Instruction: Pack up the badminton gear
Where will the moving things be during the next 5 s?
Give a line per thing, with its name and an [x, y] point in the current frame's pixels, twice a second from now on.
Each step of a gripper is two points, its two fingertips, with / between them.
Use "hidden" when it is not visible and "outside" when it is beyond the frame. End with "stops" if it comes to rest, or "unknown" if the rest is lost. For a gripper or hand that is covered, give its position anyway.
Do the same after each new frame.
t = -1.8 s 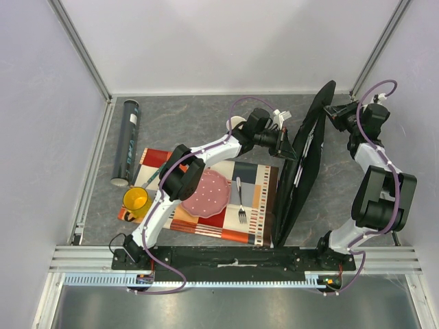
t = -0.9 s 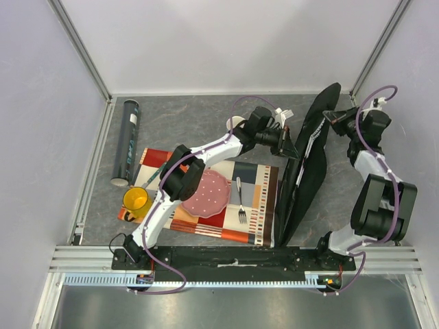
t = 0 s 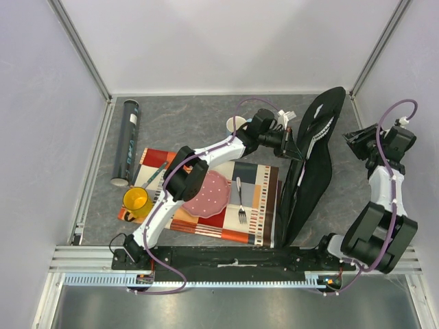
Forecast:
black racket bag: [310, 163] [309, 163] [309, 162] [309, 162] [309, 162] [309, 162] [308, 162] [307, 162] [304, 163] [301, 165] [301, 165]
robot's left gripper: [303, 159]/[303, 159] [302, 159]/[302, 159] [302, 159]/[302, 159] [302, 158]/[302, 158] [302, 158]/[302, 158] [301, 158]/[301, 158] [301, 158]/[301, 158] [302, 159]/[302, 159] [303, 159]/[303, 159] [298, 161]/[303, 160] [292, 141]/[296, 142]
robot's right gripper: [344, 134]/[348, 141] [341, 120]/[344, 124] [338, 117]/[339, 120] [335, 114]/[336, 116] [336, 110]/[336, 111] [336, 110]/[336, 110] [334, 109]/[334, 109] [331, 115]/[331, 115] [323, 127]/[323, 127] [313, 135]/[313, 135] [311, 135]/[311, 135]

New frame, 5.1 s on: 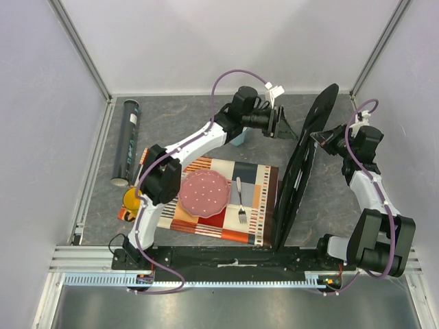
black racket bag: [300, 165] [299, 166] [298, 166] [297, 167] [296, 163] [290, 145] [287, 136] [288, 137] [288, 136] [285, 139] [279, 145]
robot's left gripper: [292, 137]/[298, 138] [297, 123]/[308, 125] [307, 117]/[318, 119] [313, 121]/[316, 122] [311, 113]/[311, 113] [293, 90]/[293, 90] [284, 85]/[284, 85] [281, 88]/[281, 88] [279, 88]/[279, 88] [279, 88]/[279, 88] [280, 95]/[280, 95]
robot's right gripper: [311, 135]/[311, 135] [310, 135]/[310, 135] [307, 136]/[307, 136] [305, 137]/[305, 137] [299, 148]/[299, 148] [297, 194]/[297, 194] [302, 223]/[302, 223] [301, 220]/[301, 220] [299, 221]/[299, 221] [307, 220]/[309, 222] [299, 213]/[314, 222]

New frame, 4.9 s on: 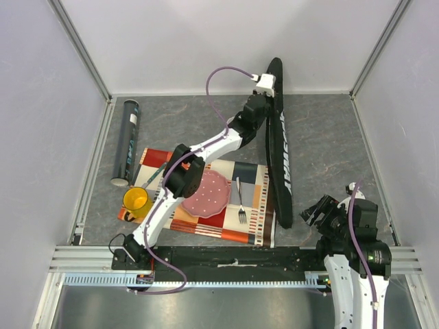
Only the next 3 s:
black racket bag: [278, 143] [284, 152] [291, 158] [296, 168] [300, 163] [309, 163] [314, 164]
robot's left gripper: [278, 94]/[278, 94] [293, 110]/[293, 110] [308, 111]/[308, 111] [312, 121]/[312, 121] [297, 115]/[313, 120] [258, 101]/[271, 104] [212, 127]/[227, 137]
robot's right gripper: [299, 213]/[314, 222] [302, 207]/[321, 211] [307, 170]/[329, 178] [282, 165]/[302, 168] [304, 158]/[304, 158] [320, 161]/[321, 161] [332, 138]/[357, 142]

